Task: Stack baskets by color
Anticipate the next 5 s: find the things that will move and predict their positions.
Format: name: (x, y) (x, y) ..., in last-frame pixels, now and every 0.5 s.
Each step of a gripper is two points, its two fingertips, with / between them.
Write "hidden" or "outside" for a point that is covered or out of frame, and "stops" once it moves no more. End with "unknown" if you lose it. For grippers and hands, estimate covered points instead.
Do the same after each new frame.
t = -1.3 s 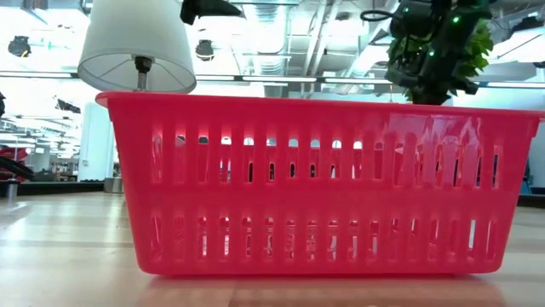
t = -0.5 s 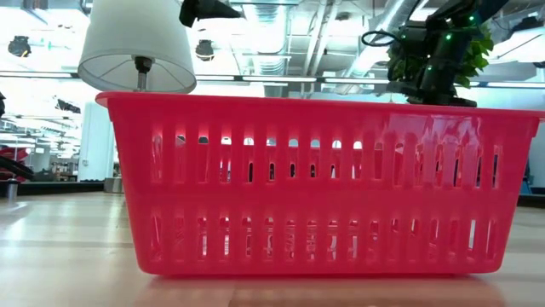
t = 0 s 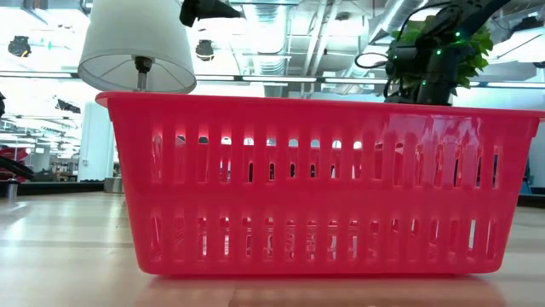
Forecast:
robot's left gripper: (240, 15)/outside (240, 16)/outside (238, 18)/outside (237, 20)/outside (238, 20)/outside (205, 65)/(212, 40) (162, 121)/(167, 114) (158, 126)/(170, 123) (175, 162)/(192, 165) (174, 181)/(198, 181) (186, 180)/(187, 180)
robot's right gripper: (416, 151)/(417, 151) (411, 150)/(418, 152) (403, 137)/(419, 142) (413, 146)/(419, 146) (411, 157)/(419, 157) (387, 120)/(393, 123) (360, 104)/(370, 113) (457, 78)/(491, 100) (543, 67)/outside outside outside

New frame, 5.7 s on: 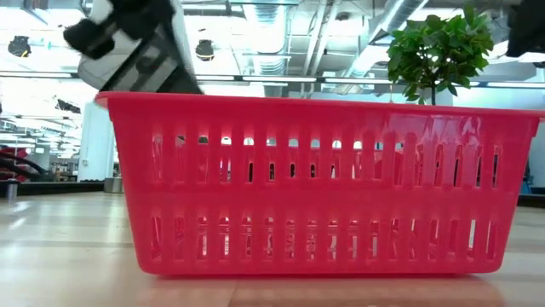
black slotted plastic basket: (152, 92) (255, 90) (258, 107) (270, 120) (283, 159) (283, 159) (283, 159) (283, 159) (284, 160) (293, 173) (296, 177)
robot's left gripper: (185, 66)/(185, 66) (272, 65)/(272, 65) (286, 84)/(286, 84) (285, 90)/(287, 89) (280, 93)/(293, 85) (307, 49)/(320, 31) (296, 55)/(296, 55) (283, 108)/(283, 108) (288, 103)/(288, 103) (286, 145)/(285, 144) (296, 117)/(296, 117)
robot's right gripper: (518, 39)/(514, 58) (471, 60)/(470, 74) (472, 61)/(470, 74) (472, 62)/(471, 75) (473, 62)/(471, 75) (478, 61)/(476, 75) (477, 60)/(476, 74) (477, 60)/(476, 74) (477, 60)/(476, 74) (474, 60)/(474, 74) (504, 51)/(504, 69)

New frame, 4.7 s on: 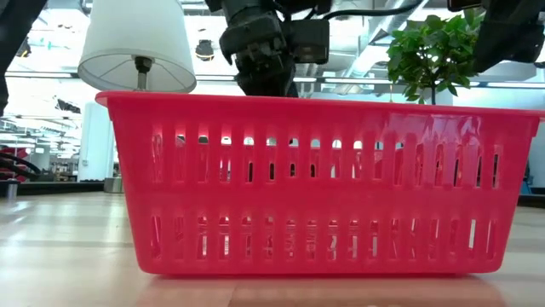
black slotted plastic basket: hidden hidden hidden hidden hidden hidden (311, 65) (294, 113) (295, 132) (300, 152) (303, 163)
robot's left gripper: (289, 143)/(289, 143) (295, 62)/(295, 62) (237, 70)/(236, 68) (228, 90)/(225, 81) (227, 92)/(224, 83) (217, 70)/(218, 62) (201, 69)/(203, 59) (197, 68)/(195, 56) stops
robot's right gripper: (476, 59)/(476, 73) outside outside outside outside outside (330, 78)/(331, 79) (324, 123)/(325, 123) (322, 130)/(323, 130) (327, 136)/(327, 137) (328, 148)/(328, 148)

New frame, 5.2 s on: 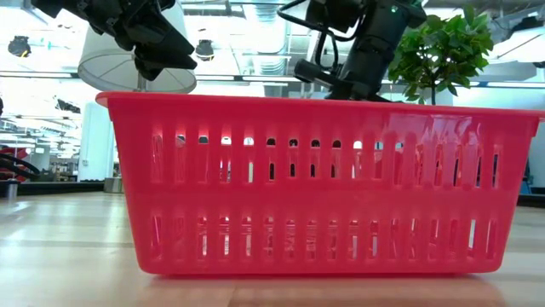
red slotted plastic basket: (319, 184) (319, 184) (319, 184) (319, 184) (319, 184) (319, 184) (320, 181) (322, 182) (324, 186) (298, 56) (384, 69)
black slotted plastic basket: (305, 166) (305, 173) (305, 177) stops
robot's left gripper: (196, 65)/(194, 53) (197, 66)/(195, 54) (197, 66)/(195, 54) (196, 66)/(195, 53) (196, 64)/(193, 51) (192, 64)/(189, 50) (187, 71)/(182, 57) stops
robot's right gripper: (329, 148)/(329, 149) (324, 147)/(333, 151) (321, 138)/(334, 145) (306, 66)/(315, 79) outside (283, 25)/(277, 73) (257, 143)/(261, 161) (273, 111)/(281, 136) (315, 174)/(324, 187) (303, 82)/(304, 83) (402, 48)/(403, 48)

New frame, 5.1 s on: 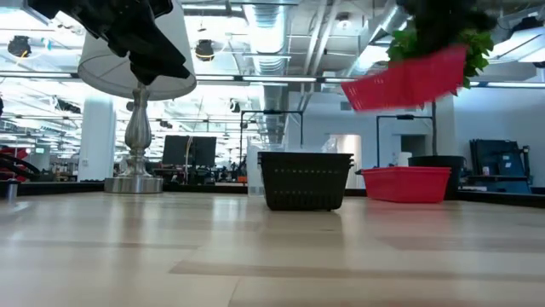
red slotted plastic basket: (407, 80) (402, 124) (400, 146) (399, 154) (399, 161) (399, 161) (399, 162) (399, 167) (401, 179) stops
robot's left gripper: (189, 74)/(185, 63) (200, 77)/(203, 66) (201, 82)/(205, 72) (201, 83)/(205, 72) (201, 83)/(205, 72) (201, 82)/(205, 72) (201, 82)/(205, 72) (201, 82)/(206, 72) (201, 82)/(206, 71) (205, 69)/(207, 56) (175, 38)/(174, 24)
robot's right gripper: (419, 67)/(419, 67) (411, 121)/(411, 121) (410, 129)/(411, 129) (406, 142)/(407, 142) (401, 142)/(411, 143) (400, 139)/(415, 141) (419, 154)/(423, 154) (417, 154)/(423, 154) (402, 141)/(415, 143) (352, 118)/(359, 122) (319, 57)/(320, 58)

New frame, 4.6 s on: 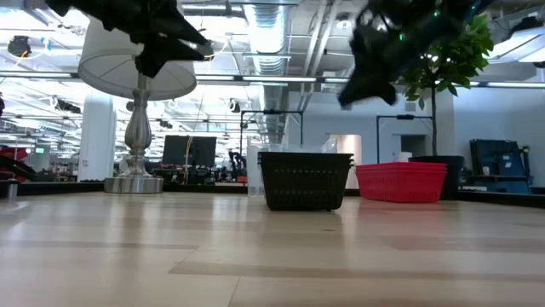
robot's left gripper: (204, 59)/(206, 46) (166, 39)/(164, 24) (142, 48)/(136, 30) (142, 67)/(138, 51) (138, 94)/(138, 83) (138, 100)/(141, 91) (150, 81)/(149, 72) stops
robot's right gripper: (339, 102)/(342, 108) (324, 53)/(324, 55) (372, 60)/(372, 60) (406, 94)/(406, 94) (426, 96)/(425, 97) stops

